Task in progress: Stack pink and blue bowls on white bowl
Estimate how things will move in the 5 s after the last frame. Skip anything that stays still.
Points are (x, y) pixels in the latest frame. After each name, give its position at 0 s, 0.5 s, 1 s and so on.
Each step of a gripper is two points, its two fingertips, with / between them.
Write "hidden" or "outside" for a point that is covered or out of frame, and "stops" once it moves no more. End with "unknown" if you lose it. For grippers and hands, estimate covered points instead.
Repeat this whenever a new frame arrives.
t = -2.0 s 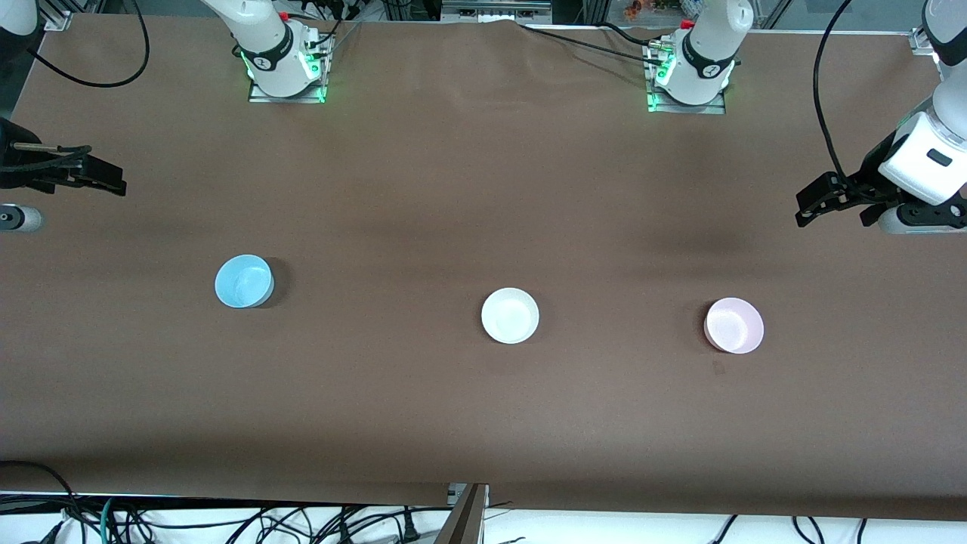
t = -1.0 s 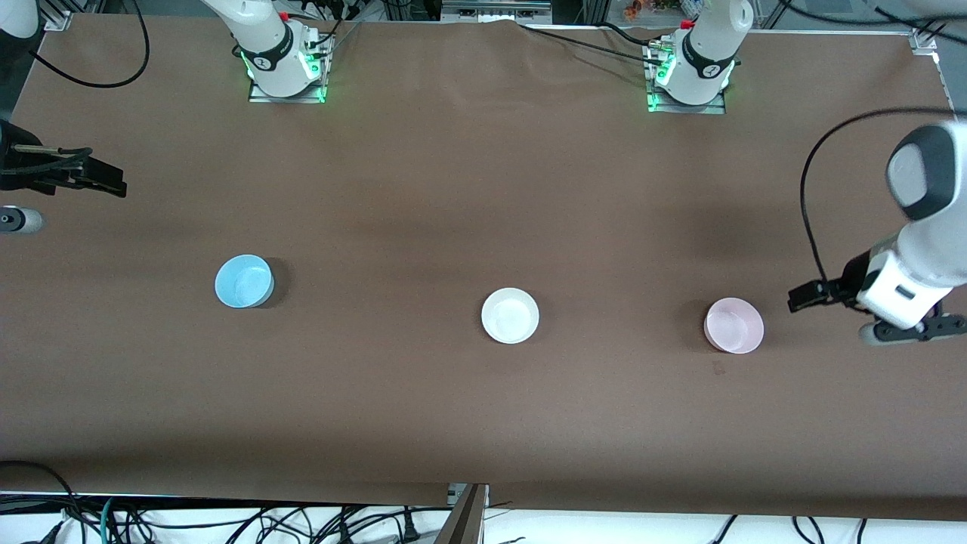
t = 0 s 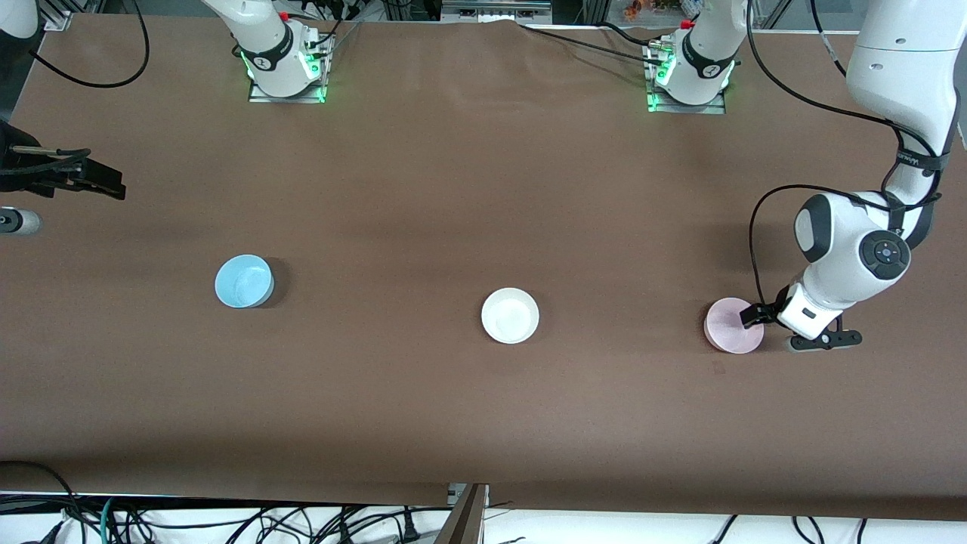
pink bowl: (734, 325) (734, 325) (734, 325) (734, 325) (734, 325) (734, 325) (729, 319) (709, 323) (636, 310) (566, 289) (532, 294)
robot's left gripper: (745, 325)/(785, 321) (744, 324)/(776, 321) (746, 323)/(766, 321) (748, 323)/(765, 322) (749, 321)/(765, 319) (749, 318)/(760, 317) (754, 319)/(755, 318) (736, 322)/(737, 322) (663, 306)/(664, 305) (585, 275)/(586, 274) (553, 277)/(554, 277)
robot's right gripper: (54, 192)/(119, 194) (68, 224)/(130, 226) (120, 274)/(173, 276) (157, 286)/(199, 290) (183, 280)/(222, 285) (193, 277)/(228, 282) (196, 273)/(229, 278) (202, 272)/(233, 276) (211, 274)/(230, 276) (219, 275)/(225, 276) (220, 277)/(220, 277)

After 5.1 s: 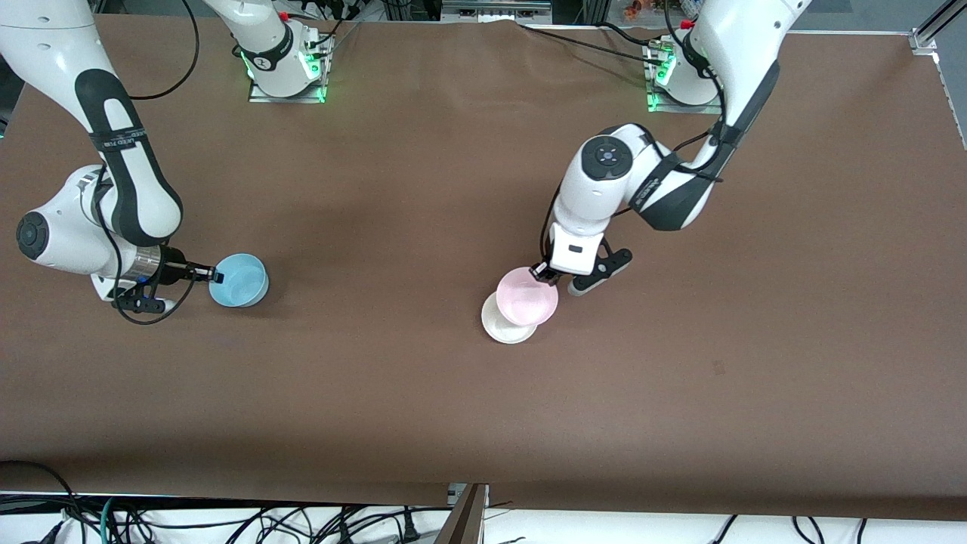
pink bowl: (527, 296) (517, 304) (515, 307) (508, 305) (509, 310) stops
blue bowl: (239, 280) (244, 281) (256, 280) (285, 281) (301, 283) (315, 283) (327, 283) (347, 288) (393, 297) (438, 304) (470, 308)
robot's left gripper: (548, 281)/(549, 281) (536, 290)/(537, 289) (534, 291)/(535, 290) (525, 287)/(526, 286) (527, 293)/(528, 292) (528, 298)/(529, 298) (528, 299)/(529, 297) (520, 311)/(535, 299) (543, 314)/(562, 298) (576, 276)/(602, 260) (674, 249)/(708, 237)
robot's right gripper: (219, 278)/(219, 278) (212, 281)/(213, 281) (234, 281)/(235, 281) (266, 282)/(266, 281) (278, 283)/(279, 283) (296, 280)/(297, 280) (303, 281)/(304, 281) (321, 285)/(322, 286) (364, 291)/(365, 292) (431, 295)/(432, 296) (469, 303)/(470, 303)

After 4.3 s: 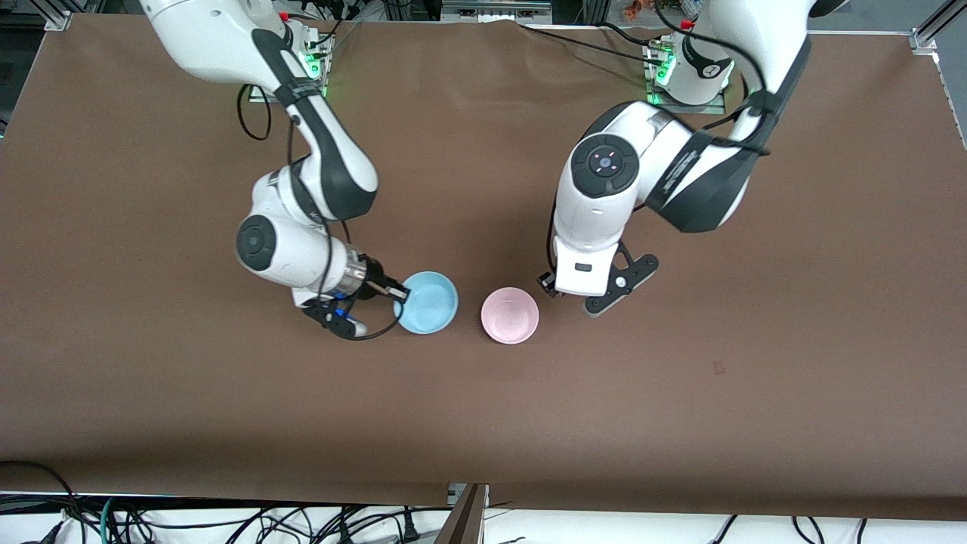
blue bowl: (426, 302) (459, 307) (491, 311) (507, 312) stops
robot's left gripper: (559, 290)/(581, 274) (624, 257)/(655, 242) (731, 242)/(772, 235) (751, 237)/(795, 235) (758, 239)/(805, 237) (753, 234)/(803, 232) (756, 233)/(811, 231) (755, 232)/(813, 230) (751, 232)/(811, 231) (757, 237)/(816, 242) (767, 242)/(826, 248)
robot's right gripper: (406, 293)/(407, 294) (460, 301)/(461, 302) (480, 303)/(481, 303) (489, 300)/(489, 300) (490, 299)/(491, 299) (490, 298)/(491, 298) (491, 297)/(492, 297) (491, 297)/(492, 298) (474, 293)/(495, 307) (389, 296)/(430, 310) (245, 282)/(295, 278)

